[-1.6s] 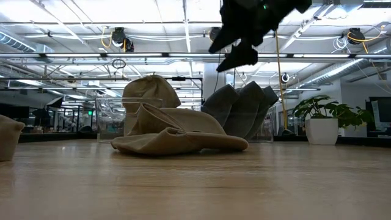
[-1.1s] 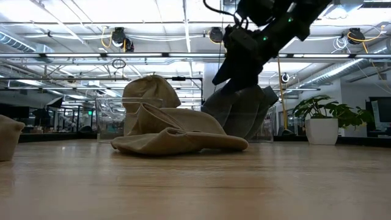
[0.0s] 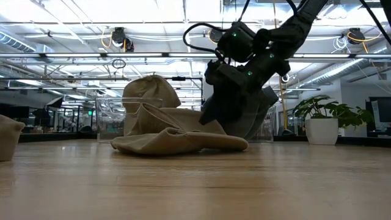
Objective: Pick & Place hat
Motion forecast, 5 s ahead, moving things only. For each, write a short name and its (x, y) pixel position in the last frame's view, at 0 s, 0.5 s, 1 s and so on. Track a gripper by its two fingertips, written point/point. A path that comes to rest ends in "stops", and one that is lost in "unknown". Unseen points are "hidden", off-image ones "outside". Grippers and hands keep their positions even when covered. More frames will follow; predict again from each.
tan baseball cap: (175, 133) (184, 98) (192, 64) (194, 42) (191, 26) (189, 17) (188, 8) (190, 3) (193, 2) (196, 0) (197, 0)
robot's right gripper: (204, 118)/(207, 126) (207, 120)/(207, 120) (227, 56)/(227, 56) (228, 24)/(228, 24) (223, 13)/(223, 13) (222, 6)/(222, 6) outside outside outside outside outside

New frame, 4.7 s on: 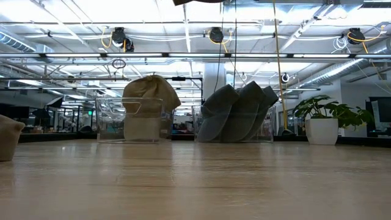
tan baseball cap: (197, 0) (198, 0) (199, 0) (198, 0) hidden (208, 0) hidden hidden hidden hidden (184, 0)

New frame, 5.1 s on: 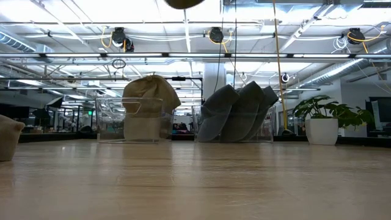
tan baseball cap: (184, 0) hidden hidden (127, 0) (113, 11) (113, 27) (127, 43) (135, 57) (140, 76) (139, 97) (142, 106)
robot's left gripper: outside outside outside outside outside outside (130, 17)/(129, 17) (135, 27)/(135, 27) (142, 40)/(141, 40) (139, 71)/(138, 72) (146, 71)/(144, 74)

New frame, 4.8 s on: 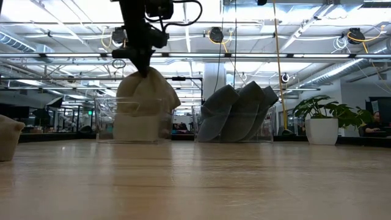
robot's left gripper: (147, 76)/(147, 76) (147, 64)/(142, 70) (143, 52)/(140, 59) (129, 26)/(135, 15) outside outside outside outside outside outside outside

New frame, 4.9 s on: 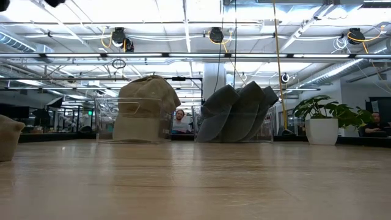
tan baseball cap: (6, 137) (6, 137) (3, 138) (3, 133) (33, 77) (76, 32) (117, 14) (154, 0) (173, 0) (188, 1) (185, 0)
robot's left gripper: outside outside outside outside outside (77, 12)/(77, 12) outside outside outside outside outside

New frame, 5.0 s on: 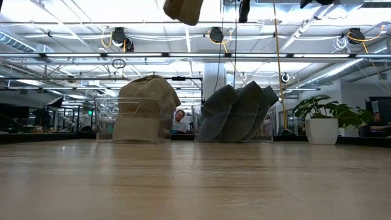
tan baseball cap: (185, 0) (197, 0) (214, 0) (227, 0) (232, 0) (231, 0) (231, 0) (207, 0) (146, 1) (104, 8) (96, 15)

